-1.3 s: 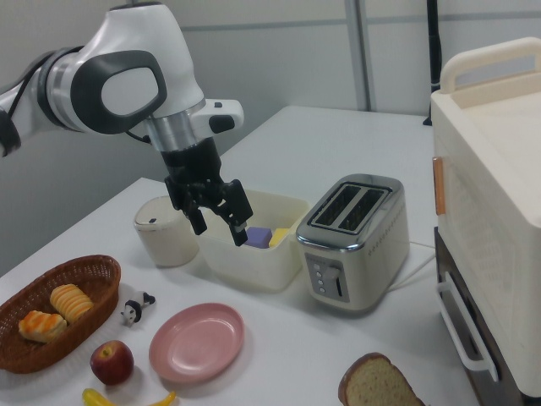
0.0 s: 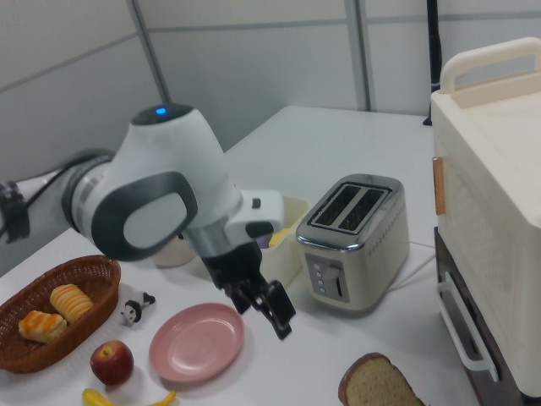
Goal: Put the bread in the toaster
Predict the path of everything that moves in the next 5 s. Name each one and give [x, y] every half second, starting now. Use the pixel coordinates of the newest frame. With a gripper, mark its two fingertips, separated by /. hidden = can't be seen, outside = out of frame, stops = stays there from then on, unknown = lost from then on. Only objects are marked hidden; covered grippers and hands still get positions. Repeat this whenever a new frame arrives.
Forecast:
slice of brown bread: [382, 398] [382, 398] [382, 398] [388, 389] [399, 374] [408, 359] [381, 294] [353, 228] [328, 168] [325, 170] [321, 172]
gripper: [285, 333]/[248, 310] [330, 386]/[292, 361] outside/[327, 394] outside/[340, 399] outside/[352, 404] [378, 368]/[373, 366] [364, 283]/[360, 282] [326, 213]/[322, 212] [305, 174]/[301, 174] [307, 167]/[303, 167] [302, 178]/[299, 178]

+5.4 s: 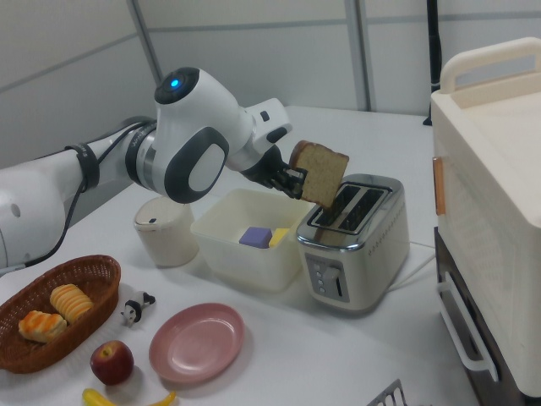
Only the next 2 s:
slice of brown bread: [319, 173] [323, 182] [326, 191] [331, 200] [336, 208]
gripper: [300, 195]/[297, 194] [308, 195]/[305, 194] [310, 206]/[307, 205] [317, 208]/[306, 208] [323, 206]/[284, 206]

